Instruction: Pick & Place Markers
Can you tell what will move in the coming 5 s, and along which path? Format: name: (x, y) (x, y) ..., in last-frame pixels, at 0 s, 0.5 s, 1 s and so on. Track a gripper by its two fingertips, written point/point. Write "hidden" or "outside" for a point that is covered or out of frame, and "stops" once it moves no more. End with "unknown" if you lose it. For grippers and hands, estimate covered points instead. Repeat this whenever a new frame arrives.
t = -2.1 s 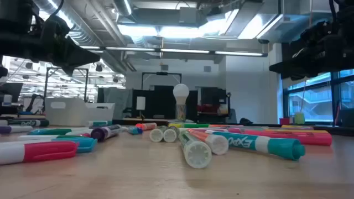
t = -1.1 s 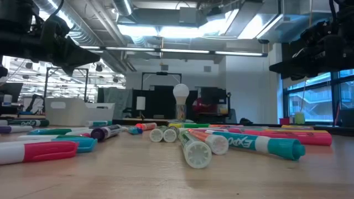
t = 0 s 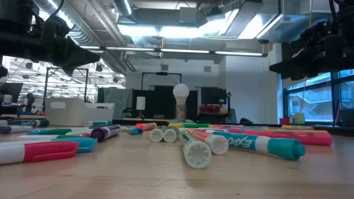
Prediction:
robot's left gripper: (99, 59)/(99, 58) (100, 59)/(100, 59) (99, 58)/(99, 58) (94, 65)/(94, 65) (102, 61)/(102, 61) (101, 66)/(101, 66) (98, 56)/(99, 56) (98, 54)/(98, 54) (98, 55)/(98, 55) stops
robot's right gripper: (269, 72)/(269, 72) (269, 72)/(269, 72) (266, 48)/(266, 49) (270, 44)/(270, 45) (270, 94)/(270, 94) (270, 98)/(277, 97) (271, 113)/(277, 111) (280, 118)/(286, 116) (278, 110)/(284, 108) (272, 104)/(279, 102) (272, 111)/(278, 108)

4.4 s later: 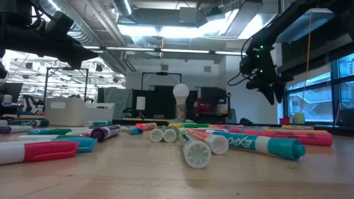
orange highlighter: (298, 128) (298, 128) (298, 128) (298, 128) (298, 128) (298, 128) (298, 128) (298, 128) (298, 128) (298, 128) (292, 120)
robot's left gripper: (97, 55)/(97, 55) (97, 57)/(97, 57) (97, 56)/(97, 56) (97, 56)/(97, 56) (97, 55)/(97, 55) (94, 58)/(94, 58) (94, 63)/(94, 63) stops
robot's right gripper: (273, 104)/(280, 102) (274, 110)/(280, 106) (277, 118)/(282, 115) (283, 121)/(285, 120) (277, 122)/(281, 120) (272, 83)/(277, 80) (274, 90)/(282, 89) (291, 105)/(303, 104) (296, 112)/(308, 112) (295, 123)/(304, 122) (292, 132)/(299, 132)

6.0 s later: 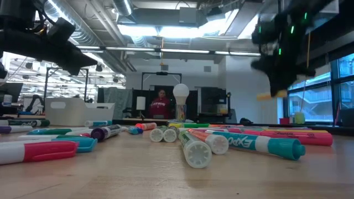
teal highlighter: (292, 130) (292, 130) (292, 130) (292, 130) (292, 130) (292, 130) (292, 130) (292, 130) (292, 130) (296, 125) (301, 111)
robot's left gripper: (96, 62)/(97, 62) (101, 51)/(101, 51) (101, 48)/(101, 48) (102, 49)/(102, 49) (102, 51)/(102, 51) (102, 52)/(102, 52) (102, 54)/(102, 54) (105, 49)/(105, 49) (105, 55)/(105, 54) stops
robot's right gripper: (273, 97)/(277, 97) outside outside outside outside outside (334, 85)/(337, 80) (291, 107)/(284, 103) (302, 124)/(290, 123) (299, 136)/(293, 135) (290, 108)/(288, 107)

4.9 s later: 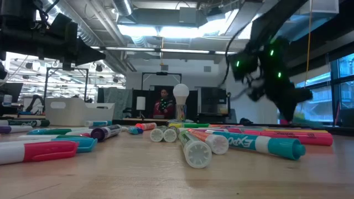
teal highlighter: (300, 121) (327, 69) hidden hidden hidden hidden hidden hidden hidden hidden hidden
blue highlighter: (252, 128) (252, 128) (252, 128) (252, 128) (252, 128) (252, 128) (248, 104) (329, 54) hidden hidden hidden
robot's left gripper: (105, 57)/(105, 56) (103, 64)/(103, 63) (102, 69)/(102, 69) (102, 69)/(102, 69) (102, 72)/(102, 72) (100, 76)/(100, 76) (99, 83)/(99, 83) (98, 92)/(99, 92) (97, 97)/(97, 97) stops
robot's right gripper: (289, 120)/(287, 118) (315, 67)/(317, 68) outside outside (266, 113)/(260, 109) (262, 138)/(256, 136) (253, 106)/(252, 106) outside outside outside (227, 102)/(224, 99)

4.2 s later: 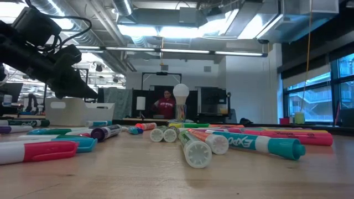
green highlighter: (192, 126) (192, 126) (192, 126) (192, 126) (200, 119) (214, 108) (302, 35) hidden hidden hidden hidden
robot's right gripper: outside (290, 83)/(294, 78) (207, 106)/(204, 100) (197, 124)/(194, 119) (202, 134)/(200, 133) (218, 109)/(218, 109) (298, 41)/(301, 43) outside outside (338, 62)/(346, 67) (190, 99)/(192, 98)

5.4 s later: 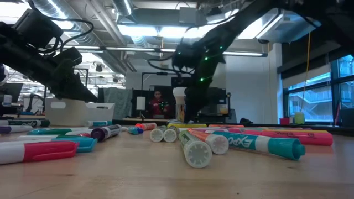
yellow highlighter: (186, 126) (188, 126) (205, 98) (263, 77) (322, 56) hidden hidden hidden hidden hidden hidden
robot's right gripper: (185, 123)/(185, 120) (194, 135)/(194, 134) (206, 100)/(207, 100) (231, 64)/(233, 64) (329, 51)/(331, 53) outside outside outside outside outside outside/(353, 79)

